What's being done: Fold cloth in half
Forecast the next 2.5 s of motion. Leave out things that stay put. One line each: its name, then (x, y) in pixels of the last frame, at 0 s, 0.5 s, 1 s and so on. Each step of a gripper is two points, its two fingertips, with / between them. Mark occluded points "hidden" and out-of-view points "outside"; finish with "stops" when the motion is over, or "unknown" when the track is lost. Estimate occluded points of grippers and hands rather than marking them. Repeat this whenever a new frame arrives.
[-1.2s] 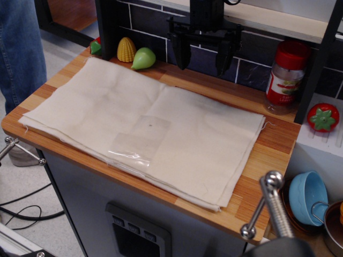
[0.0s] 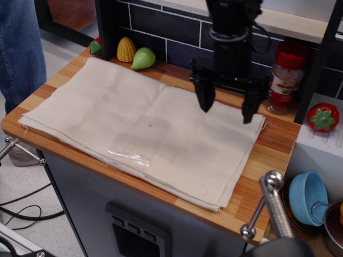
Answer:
cream cloth: (147, 131) (147, 131) (147, 131) (148, 131) (150, 131) (154, 134)
black robot gripper: (206, 112)/(247, 123) (221, 133)/(263, 145) (224, 143)/(260, 155) (225, 150)/(252, 159) (228, 148)/(240, 151) (229, 127)/(243, 131)

